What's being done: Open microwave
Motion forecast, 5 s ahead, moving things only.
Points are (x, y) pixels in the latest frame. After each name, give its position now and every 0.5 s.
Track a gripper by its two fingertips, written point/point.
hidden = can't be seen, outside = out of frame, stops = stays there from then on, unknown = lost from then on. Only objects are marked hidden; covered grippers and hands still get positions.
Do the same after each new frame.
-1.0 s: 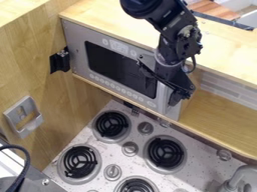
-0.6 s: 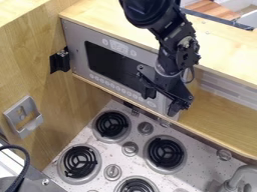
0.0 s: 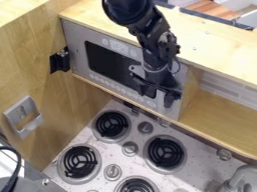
grey microwave door: (122, 69) (122, 69) (122, 69) (122, 69) (118, 74) (114, 77) (112, 78) (113, 78) (115, 76) stops
black robot gripper: (141, 95)/(167, 107) (145, 92)/(168, 103) (151, 94)/(166, 100) (153, 95)/(165, 99) (142, 104)/(153, 109) (130, 110)/(143, 116) (120, 110)/(139, 118) (111, 107)/(138, 117) (115, 92)/(145, 104) (143, 72)/(176, 85) (163, 75)/(193, 88)

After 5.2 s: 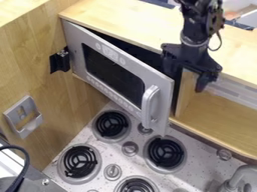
grey microwave door: (116, 76) (112, 78) (105, 83) (97, 86) (88, 90) (81, 92) (76, 93) (78, 92) (82, 92) (85, 91) (88, 90)
black robot gripper: (168, 78)/(198, 92) (161, 83)/(191, 97) (142, 93)/(172, 106) (124, 99)/(153, 109) (108, 101)/(137, 109) (94, 102)/(124, 107) (88, 102)/(118, 107) (95, 98)/(125, 104) (107, 91)/(138, 100) (119, 84)/(150, 95) (126, 80)/(158, 92)

